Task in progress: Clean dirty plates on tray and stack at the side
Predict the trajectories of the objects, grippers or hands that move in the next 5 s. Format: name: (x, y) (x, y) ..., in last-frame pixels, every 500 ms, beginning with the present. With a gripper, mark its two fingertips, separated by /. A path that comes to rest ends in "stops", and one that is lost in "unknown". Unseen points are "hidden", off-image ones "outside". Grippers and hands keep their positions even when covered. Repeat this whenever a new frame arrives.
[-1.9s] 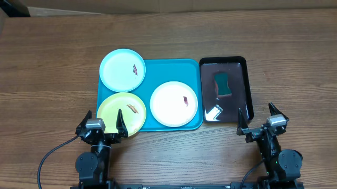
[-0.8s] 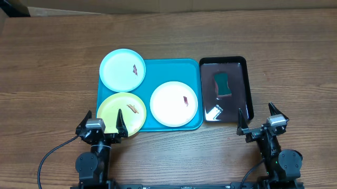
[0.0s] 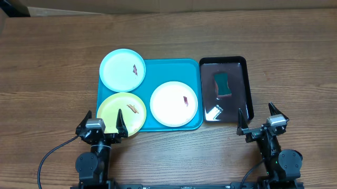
robot's left gripper: (91, 112)/(119, 110) (91, 112)/(119, 110) (91, 112)/(119, 110) (91, 112)/(119, 110) (91, 112)/(119, 110) (91, 112)/(119, 110) (91, 112)/(119, 110) (91, 112)/(119, 110) (91, 112)/(119, 110) (92, 112)/(119, 110) (79, 115)/(113, 116)

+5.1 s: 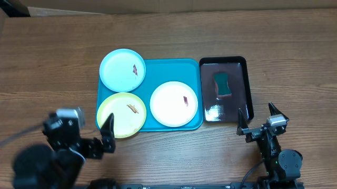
robot's left gripper: (74, 111)/(111, 113) (90, 90)/(121, 89) (95, 90)/(123, 83) (92, 90)/(121, 83) (90, 91)/(119, 83) (114, 90)/(129, 86) (145, 98)/(164, 98) (144, 95)/(163, 94) (148, 104)/(160, 103) (149, 102)/(155, 101) (147, 101)/(151, 101)
robot's right gripper: (240, 110)/(268, 104) (240, 110)/(268, 104) (240, 110)/(268, 104) (240, 110)/(268, 104) (240, 110)/(268, 104) (240, 110)/(268, 104) (235, 112)/(263, 103) (248, 95)/(279, 87) (230, 80)/(247, 80) (226, 83)/(241, 84) (225, 80)/(239, 81)

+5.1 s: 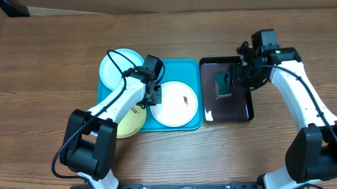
white plate: (174, 104) (174, 103) (175, 97) (172, 92) (176, 94) stops
green and pink sponge: (222, 85) (222, 85) (222, 85) (222, 85) (222, 85) (222, 85) (221, 85) (221, 85) (224, 86) (230, 85) (229, 83)
robot's left gripper: (147, 101)/(151, 101) (149, 101)/(151, 101) (151, 96)/(151, 96) (148, 91)/(148, 91) (152, 94)/(153, 94) (152, 94)/(154, 94) (149, 96)/(156, 96) (149, 97)/(156, 97) (150, 97)/(154, 97) (153, 98)/(153, 98) (151, 97)/(151, 97)
robot's right gripper: (225, 82)/(238, 82) (226, 85)/(241, 85) (226, 85)/(241, 85) (216, 90)/(229, 88) (216, 87)/(230, 85) (217, 88)/(228, 87) (219, 88)/(224, 87) (222, 87)/(222, 87) (224, 87)/(224, 87) (230, 89)/(231, 89) (229, 83)/(230, 83)

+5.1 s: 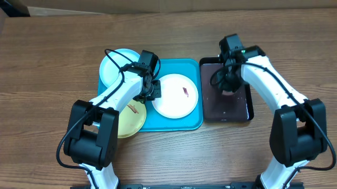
green and pink sponge: (228, 83) (229, 82) (226, 83) (218, 84) (189, 80) hidden hidden hidden hidden hidden (172, 93)
robot's right gripper: (228, 85)/(228, 85) (228, 84)/(229, 84) (224, 86)/(225, 86) (219, 78)/(219, 78) (184, 81)/(184, 81) (192, 86)/(192, 86) (193, 87)/(193, 87) (192, 90)/(192, 90) (190, 91)/(190, 90) (188, 91)/(188, 90) (172, 99)/(172, 98)

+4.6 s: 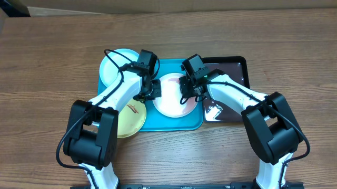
white plate: (176, 95) (176, 96) (176, 96) (176, 96) (173, 90) (175, 77) (192, 67) (218, 61) (233, 49) (229, 46) (232, 48)
green and pink sponge: hidden (172, 93) (217, 74) (227, 87) (232, 92) (232, 92) (232, 92) (232, 92) hidden hidden hidden
robot's left gripper: (153, 96)/(153, 96) (153, 96)/(153, 96) (150, 97)/(157, 96) (151, 98)/(159, 97) (155, 98)/(155, 98) (142, 69)/(142, 69) (173, 63)/(173, 63) (198, 57)/(198, 57) (219, 42)/(219, 42) stops
robot's right gripper: (186, 91)/(186, 91) (172, 96)/(172, 96) (217, 77)/(217, 77) (228, 91)/(237, 91) (249, 66)/(267, 70) (281, 71)/(304, 84) stops

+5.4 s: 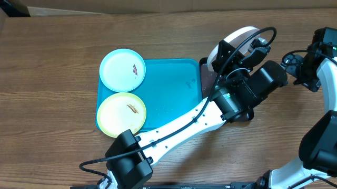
white plate: (234, 49) (231, 56) (205, 51) (87, 45) (81, 63) (74, 81) stops
robot's left gripper: (220, 41)/(220, 41) (215, 50)/(215, 50) (175, 49)/(175, 49) (69, 64)/(69, 64) (34, 88)/(34, 88) (55, 103)/(65, 88) (77, 68)/(77, 68) (90, 67)/(96, 64) (98, 77)/(102, 75) (101, 75)/(107, 73) (98, 76)/(105, 73)

